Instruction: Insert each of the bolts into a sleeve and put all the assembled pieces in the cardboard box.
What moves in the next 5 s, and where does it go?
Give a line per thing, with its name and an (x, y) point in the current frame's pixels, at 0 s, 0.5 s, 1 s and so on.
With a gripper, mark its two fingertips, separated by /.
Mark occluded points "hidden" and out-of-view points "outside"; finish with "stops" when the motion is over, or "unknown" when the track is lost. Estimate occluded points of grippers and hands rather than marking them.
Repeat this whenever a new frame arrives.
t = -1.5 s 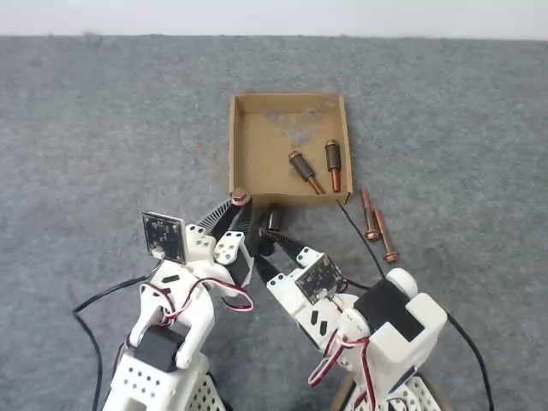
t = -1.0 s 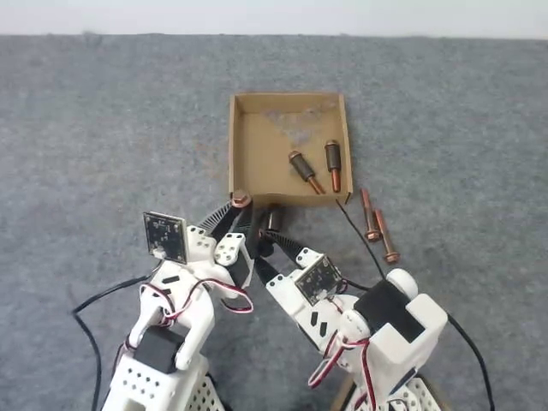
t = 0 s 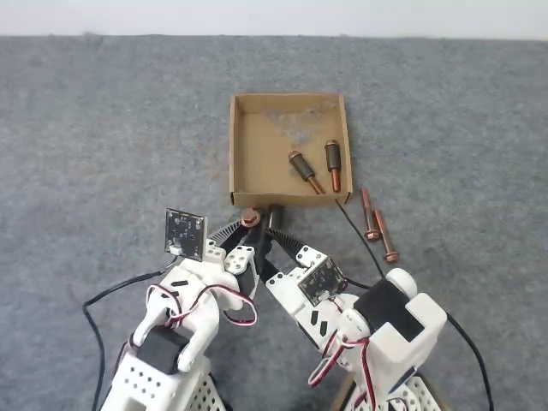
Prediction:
copper bolt: (257, 235) (259, 238) (261, 241) (263, 244) (263, 244) (268, 241) (279, 210) (288, 185) hidden hidden (289, 177)
dark sleeve: (263, 241) (262, 241) (262, 241) (261, 241) (260, 240) (265, 236) (276, 205) (284, 180) hidden hidden hidden
left gripper: (245, 220)/(259, 221) (242, 221)/(262, 222) (240, 222)/(266, 224) (237, 220)/(266, 223) (199, 201)/(214, 200) (165, 210)/(170, 210) (160, 220)/(166, 220) (156, 229)/(162, 228) stops
right gripper: (252, 241)/(266, 229) (251, 240)/(266, 229) (251, 240)/(266, 229) (251, 240)/(266, 229) (250, 240)/(266, 229) (254, 238)/(271, 226) (264, 206)/(282, 196) (273, 180)/(291, 171) (276, 179)/(292, 170) (279, 178)/(293, 169) (277, 181)/(297, 169)

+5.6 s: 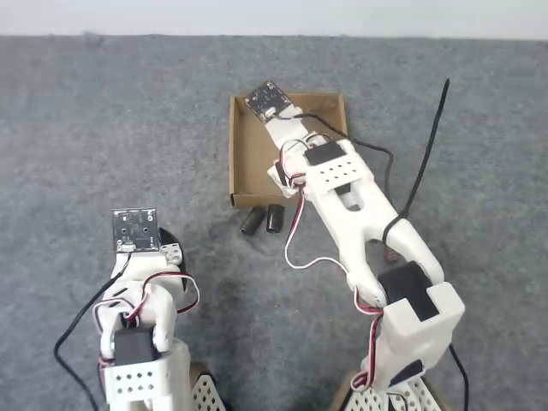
right gripper: (280, 176)/(301, 164) (276, 200)/(296, 188) (271, 225)/(292, 212) (277, 230)/(299, 218) (270, 226)/(294, 216) (265, 222)/(288, 216) (266, 221)/(284, 216) (321, 222)/(338, 217) (388, 257)/(404, 257) (418, 290)/(435, 292) (423, 294)/(440, 298)

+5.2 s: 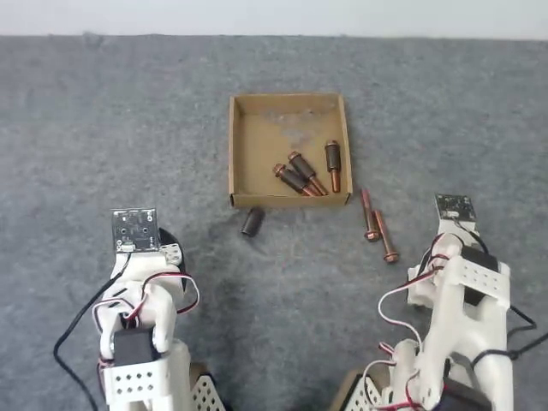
left gripper: (155, 229)/(161, 228) (155, 229)/(161, 228) (155, 229)/(161, 228) (155, 229)/(161, 228) (155, 229)/(161, 228) (165, 223)/(171, 223) (192, 214)/(199, 214) (249, 222)/(256, 225) (289, 219)/(298, 223) (323, 213)/(336, 217) (351, 208)/(367, 213)

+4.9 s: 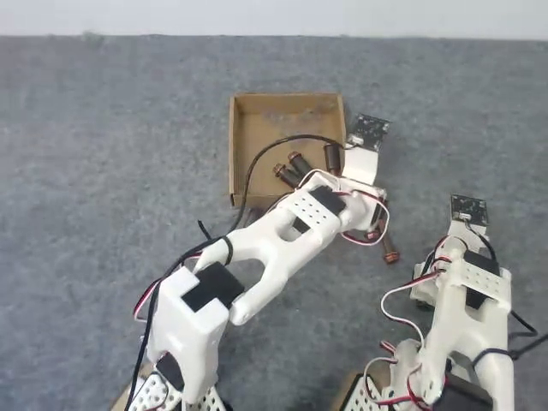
copper bolt: (295, 182) (294, 182) (293, 182) (289, 179) (285, 176) stops
dark sleeve: (292, 179) (291, 179) (289, 178) (286, 176) (283, 172) stops
copper bolt: (369, 216) (369, 216) (368, 216) (365, 216) (349, 213) hidden hidden hidden (283, 273) hidden (280, 269)
left gripper: (351, 208)/(366, 213) (353, 210)/(371, 215) (355, 212)/(376, 216) (355, 213)/(371, 217) (344, 211)/(355, 215) (318, 233)/(326, 240) (292, 256)/(297, 265) (280, 266)/(283, 276) (277, 268)/(280, 278) (250, 305)/(253, 315) (271, 264)/(273, 274)

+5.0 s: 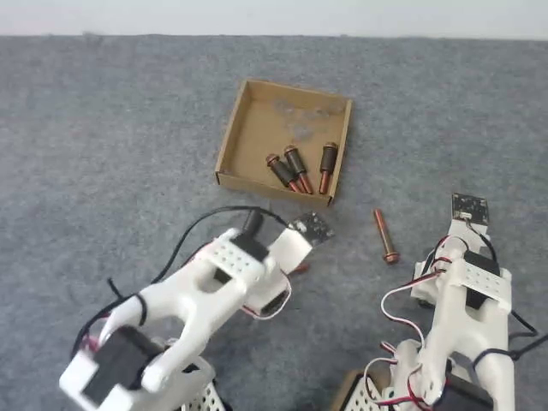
copper bolt: (280, 269) (278, 261) (282, 256) (282, 256) (282, 256) (282, 256) (282, 256) (268, 264) (256, 272) stops
left gripper: (271, 264)/(273, 274) (266, 249)/(260, 261) (260, 244)/(280, 248) (259, 251)/(281, 246) (261, 253)/(282, 247) (263, 255)/(283, 248) (266, 254)/(284, 248) (260, 256)/(273, 254) (253, 260)/(265, 263) (249, 258)/(268, 261) (252, 259)/(263, 264)

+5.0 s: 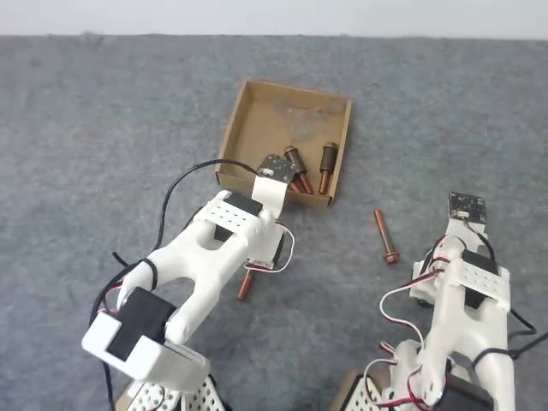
dark sleeve: (427, 294) (427, 294) hidden hidden hidden hidden (330, 142) (316, 152) (302, 193) (301, 214) (299, 211)
copper bolt: (252, 273) (232, 270) (207, 269) (187, 268) stops
left gripper: (252, 259)/(263, 264) (233, 256)/(244, 260) (204, 256)/(216, 258) (182, 255)/(194, 256) stops
right gripper: (420, 289)/(437, 294) (420, 289)/(437, 294) (422, 254)/(439, 257) (417, 220)/(434, 221) (383, 192)/(400, 191) (348, 165)/(366, 160) (320, 140)/(338, 134) (305, 151)/(325, 146) (291, 192)/(310, 186) (290, 211)/(308, 206) (288, 208)/(306, 203)

